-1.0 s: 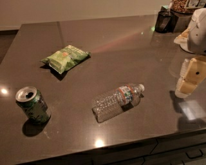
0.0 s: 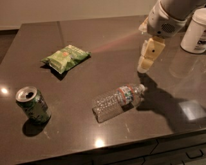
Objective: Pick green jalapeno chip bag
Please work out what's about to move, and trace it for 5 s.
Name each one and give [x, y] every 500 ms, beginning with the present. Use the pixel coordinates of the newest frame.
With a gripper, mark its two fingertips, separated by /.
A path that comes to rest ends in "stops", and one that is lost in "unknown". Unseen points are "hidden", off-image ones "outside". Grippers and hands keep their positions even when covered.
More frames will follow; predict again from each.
green jalapeno chip bag: [65, 59] [65, 59] [65, 59] [65, 59] [65, 59] [65, 59] [65, 59] [65, 59] [65, 58] [66, 56] [68, 53]
robot gripper: [141, 71]/[143, 54] [123, 64]/[124, 49] [107, 63]/[107, 49] [96, 63]/[95, 50] [88, 64]/[87, 52] [83, 66]/[80, 54] [79, 67]/[74, 55] [74, 67]/[69, 56] [71, 64]/[69, 58] [74, 60]/[71, 55] [76, 53]/[74, 48]

